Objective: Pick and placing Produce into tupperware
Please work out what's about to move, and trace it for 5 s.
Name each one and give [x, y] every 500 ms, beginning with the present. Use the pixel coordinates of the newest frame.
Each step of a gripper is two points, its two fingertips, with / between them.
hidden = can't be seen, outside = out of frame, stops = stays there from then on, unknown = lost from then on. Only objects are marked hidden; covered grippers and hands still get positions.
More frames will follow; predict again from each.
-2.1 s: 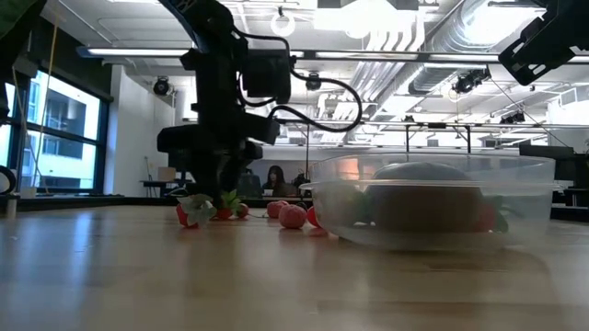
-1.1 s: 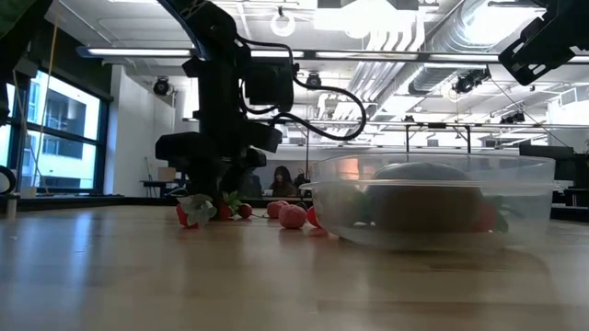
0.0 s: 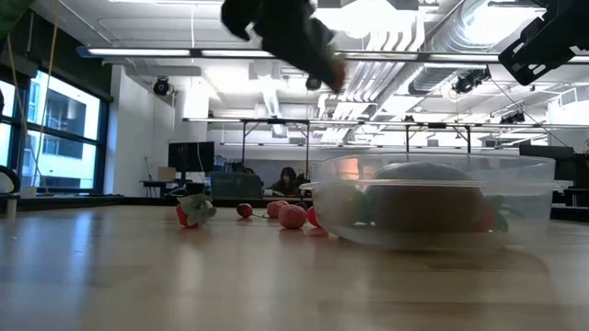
red strawberry with green leaves: [335, 72] [350, 155] [354, 196] [354, 201] stops
dark red cherry: [245, 211] [245, 211] [245, 211] [245, 211] [246, 211] [248, 211] [250, 211] [251, 211] [259, 178] [288, 150] [349, 128]
robot's left gripper: [342, 84]/[334, 82] [365, 142]/[353, 143] [333, 150]/[323, 150] [271, 155]/[262, 155] [248, 200]/[240, 200] [250, 213]/[242, 213] [257, 213]/[249, 214] [255, 214]/[251, 215] [251, 210]/[247, 210] [300, 132]/[297, 131] [357, 130]/[352, 130]

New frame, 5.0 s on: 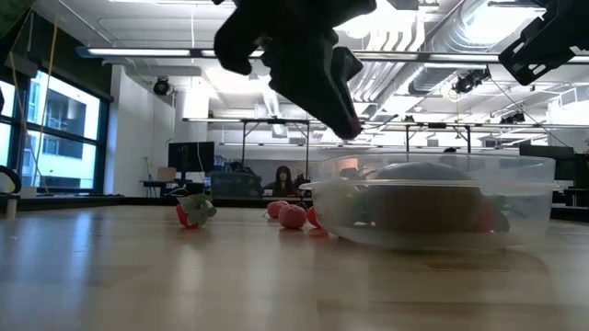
robot's left gripper: [357, 130]/[352, 130] [359, 155]/[346, 156] [307, 158]/[300, 159] [293, 188]/[290, 190] [289, 197]/[286, 199] [288, 209]/[285, 211] [276, 212]/[274, 214] [274, 212]/[272, 214] [273, 212]/[271, 214] [273, 212]/[272, 213] [322, 137]/[322, 137]

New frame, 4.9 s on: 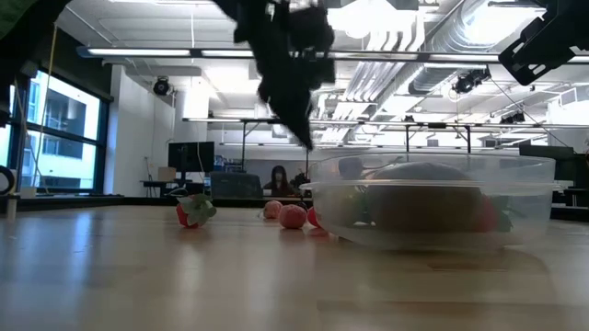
bright red cherry: [276, 208] [276, 208] [273, 208] [255, 207] [224, 207] stops
small dark purple fruit: [300, 209] [300, 209] [300, 209] [300, 209] [300, 209] [300, 209] [300, 209] [301, 207] [304, 202] [307, 197] [343, 181]
robot's left gripper: [312, 150]/[311, 150] [312, 128]/[311, 129] [293, 179]/[293, 179] [278, 201]/[278, 201] [281, 201]/[277, 201] [301, 203]/[294, 202] [304, 211]/[297, 211] [304, 212]/[297, 212] [303, 212]/[299, 212] [310, 203]/[306, 203] [361, 129]/[355, 127]

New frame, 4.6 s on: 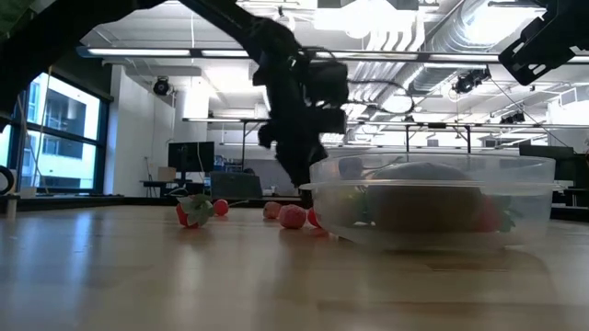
small dark purple fruit: [307, 196] [349, 179] [390, 162] [375, 174] [354, 209] [352, 211] [349, 214] stops
robot's left gripper: [314, 198]/[311, 197] [366, 124]/[360, 122] [389, 150]/[382, 151] [385, 165]/[377, 167] [354, 153]/[339, 152] [284, 166]/[279, 165] [235, 194]/[232, 195] [232, 203]/[228, 205] [235, 206]/[229, 209] [233, 212]/[225, 215] [229, 213]/[223, 215]

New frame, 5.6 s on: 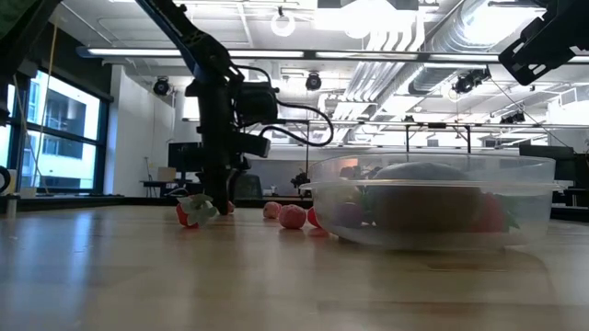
bright red cherry: [226, 207] [271, 154] [362, 116] [357, 215] stops
pink lychee: [272, 211] [272, 211] [272, 211] [272, 211] [272, 211] [272, 211] [272, 211] [273, 211] [274, 211] [276, 209] [298, 178]
robot's left gripper: [230, 213]/[225, 214] [276, 162]/[272, 162] [366, 111]/[360, 108] [375, 140]/[370, 140] [295, 151]/[290, 150] [272, 196]/[266, 195] [274, 196]/[266, 196] [280, 204]/[270, 205] [278, 217]/[269, 217] [276, 217]/[272, 217] [291, 191]/[287, 191]

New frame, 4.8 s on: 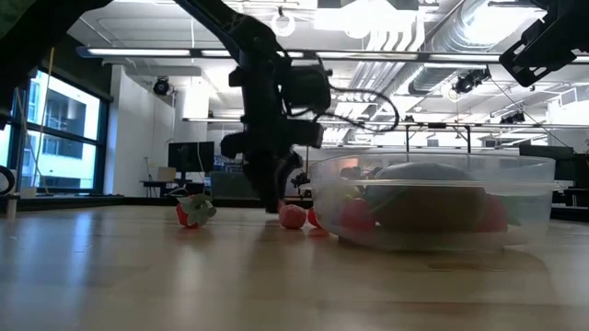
pink lychee: [277, 206] [330, 137] [361, 122] hidden hidden hidden hidden hidden hidden hidden hidden
robot's left gripper: [278, 213]/[274, 213] [335, 144]/[331, 143] [367, 132]/[360, 132] [364, 136]/[352, 139] [291, 143]/[272, 146] [280, 174]/[269, 175] [298, 182]/[280, 185] [303, 200]/[284, 203] [306, 215]/[286, 219] [306, 224]/[292, 228] [301, 223]/[291, 226]

